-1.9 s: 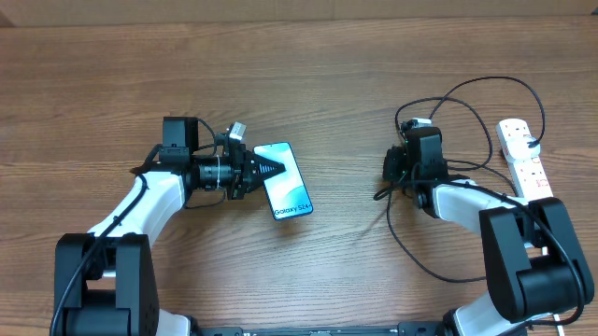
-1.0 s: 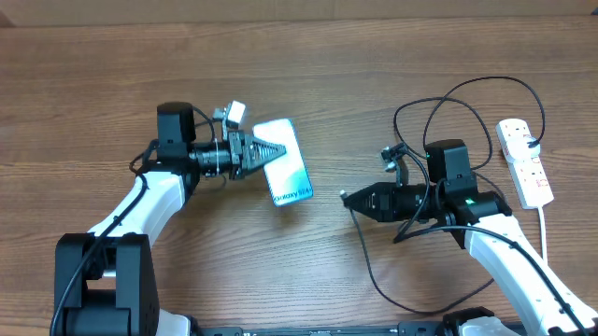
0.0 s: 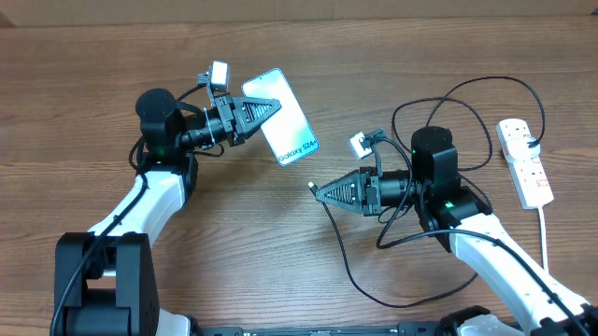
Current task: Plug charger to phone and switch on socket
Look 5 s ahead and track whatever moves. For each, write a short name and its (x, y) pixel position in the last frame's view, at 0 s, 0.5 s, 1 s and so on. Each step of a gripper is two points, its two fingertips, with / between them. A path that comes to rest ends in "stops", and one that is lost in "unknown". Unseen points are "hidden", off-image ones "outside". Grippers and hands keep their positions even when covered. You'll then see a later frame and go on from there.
Galaxy smartphone with blue screen: (280, 117) (281, 118) (281, 119) (282, 119) (282, 119) (282, 120) (283, 120) (283, 121) (282, 121) (285, 126) (289, 133)
black charger cable plug: (315, 190) (313, 181) (310, 172) (307, 172) (305, 171) (305, 171) (305, 171) (304, 172) (304, 171) (305, 177) (306, 186)
robot's left gripper: (278, 106)/(278, 106) (279, 107)/(279, 107) (279, 108)/(279, 107) (281, 108)/(281, 108) (281, 108)/(281, 108) (281, 108)/(281, 108) (281, 109)/(281, 109) (281, 110)/(281, 110) (281, 111)/(281, 111) (283, 115)/(283, 115) (292, 121)/(292, 121)
robot's right gripper: (318, 194)/(318, 194) (315, 182)/(315, 182) (312, 175)/(312, 175) (309, 176)/(309, 176) stops

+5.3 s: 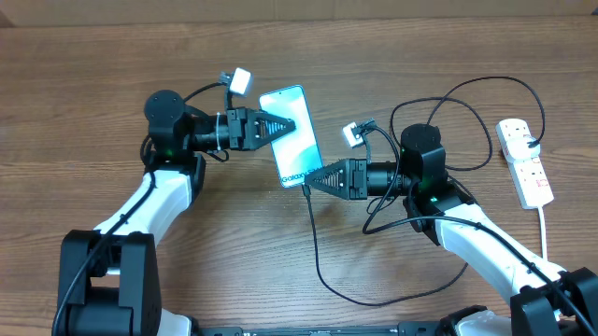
Galaxy smartphone with blue screen: (292, 136) (283, 134) (274, 132) (282, 136) (283, 139) (285, 141) (287, 145) (283, 147) (275, 140) (273, 133) (295, 142)
black charger cable plug: (306, 190) (299, 188) (291, 185) (295, 189) (295, 192) (295, 194) (297, 198) (293, 200) (291, 190) (295, 180) (319, 182)
robot's left gripper: (290, 125)/(290, 125) (263, 116)/(263, 116) (275, 122)/(275, 122) (283, 126)/(283, 126) (283, 129)/(283, 129) (287, 131)/(287, 131) (289, 136)/(289, 136) (287, 138)/(287, 138) (260, 129)/(260, 129) (272, 121)/(272, 121) (293, 144)/(293, 144)
robot's right gripper: (308, 180)/(310, 179) (302, 195)/(306, 192) (295, 195)/(297, 194) (295, 196)/(297, 195) (295, 198)/(295, 198) (295, 200)/(295, 200) (296, 203)/(296, 203) (297, 205)/(297, 205) (299, 210)/(302, 208) (311, 208)/(324, 208) (357, 183)/(371, 189)

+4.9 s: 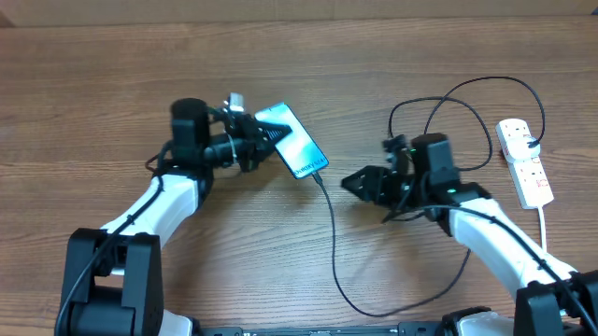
Galaxy smartphone with blue screen: (292, 140) (309, 152) (288, 177) (292, 169) (289, 171) (289, 179) (293, 185) (292, 185) (290, 185) stops
black charger cable plug: (318, 178) (324, 197) (285, 224) (292, 214) (291, 215) (289, 222) stops
robot's left gripper: (289, 134)/(289, 134) (304, 143)/(304, 143) (289, 166)/(290, 166) (297, 152)/(297, 152) (288, 165)/(288, 165) (293, 176)/(293, 176) (295, 177)/(295, 177) (289, 178)/(290, 177) (285, 179)/(289, 178) (282, 181)/(288, 178) (279, 182)/(289, 178)
robot's right gripper: (346, 184)/(361, 188) (362, 183)/(378, 187) (370, 194)/(393, 199) (368, 193)/(399, 199) stops

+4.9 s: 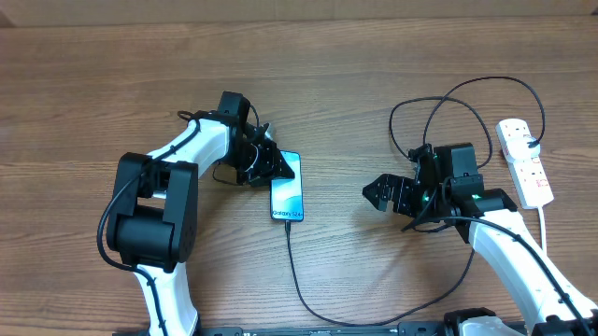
robot's left gripper: (280, 182)/(289, 178) (279, 182)/(289, 177) (276, 182)/(291, 176) (273, 183)/(292, 175) (270, 183)/(293, 173) (231, 187)/(271, 178) (201, 149)/(255, 142) (139, 227)/(202, 212) (101, 256)/(163, 229) (93, 255)/(156, 227) (91, 254)/(154, 226)
robot's right gripper: (367, 192)/(401, 200) (367, 193)/(401, 201) (367, 194)/(402, 201) (367, 194)/(402, 201) (367, 194)/(402, 201) (367, 194)/(402, 201) (367, 190)/(402, 197) (371, 188)/(397, 193) (416, 183)/(416, 183) (525, 166)/(525, 166) (546, 152)/(546, 152)

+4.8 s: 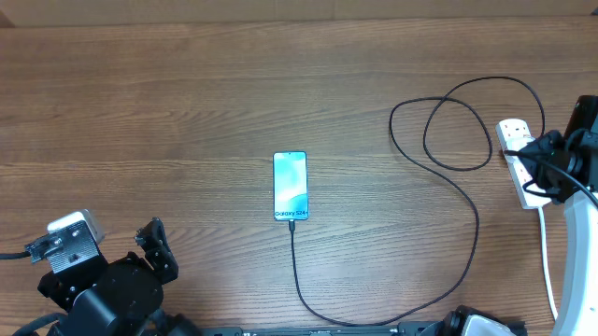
robot's left gripper: (92, 253)/(154, 225) (91, 255)/(154, 226) (92, 255)/(154, 227) (92, 255)/(155, 227) (92, 255)/(155, 227) (91, 256)/(154, 228) (91, 256)/(154, 228) (91, 256)/(154, 228) (45, 295)/(94, 239) outside/(42, 328) outside
robot's right gripper: (541, 162)/(541, 162) (542, 167)/(542, 167) (552, 155)/(552, 155) (551, 152)/(551, 152) (544, 159)/(544, 159) (540, 160)/(540, 160) (530, 166)/(530, 166) (535, 159)/(535, 159) (513, 96)/(513, 96) (523, 78)/(523, 78) (517, 78)/(517, 78)

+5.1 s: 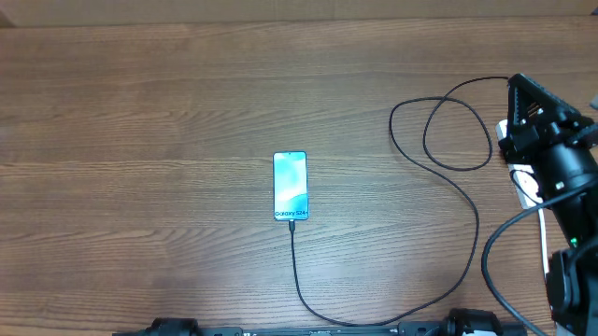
robot's right gripper: (517, 81)/(517, 81) (552, 155)/(558, 154) (493, 209)/(557, 206) (481, 180)/(547, 178) (449, 161)/(510, 147) (440, 183)/(495, 173) (432, 188)/(481, 184) stops

